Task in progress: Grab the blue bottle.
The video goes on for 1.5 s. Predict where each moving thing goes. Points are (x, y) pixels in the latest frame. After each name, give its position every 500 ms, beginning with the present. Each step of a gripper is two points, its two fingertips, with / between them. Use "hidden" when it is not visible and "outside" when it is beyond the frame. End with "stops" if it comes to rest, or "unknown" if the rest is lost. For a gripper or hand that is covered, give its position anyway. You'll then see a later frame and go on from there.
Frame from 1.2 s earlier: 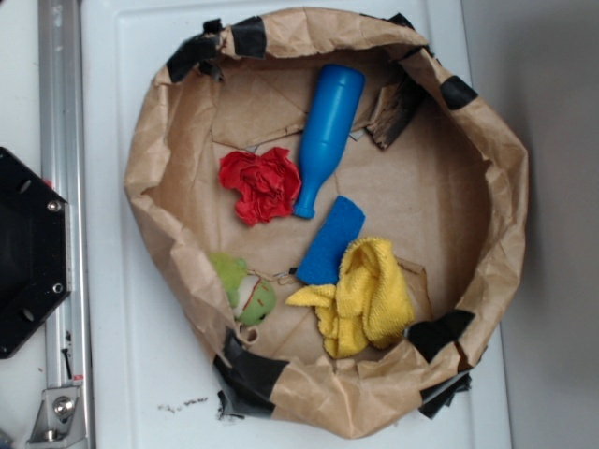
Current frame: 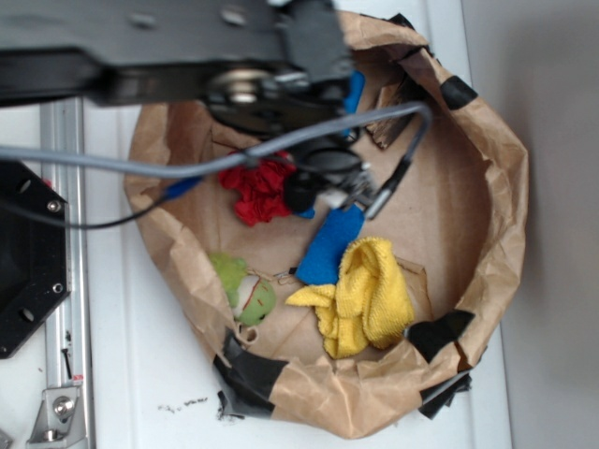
blue plastic bottle: (328, 134) (328, 134) (308, 123) (303, 136)
red crumpled paper: (259, 184) (261, 184) (232, 178) (271, 164)
robot gripper: (285, 131)/(346, 150) (299, 119)/(363, 138) (291, 103)/(339, 125) (297, 100)/(343, 134)

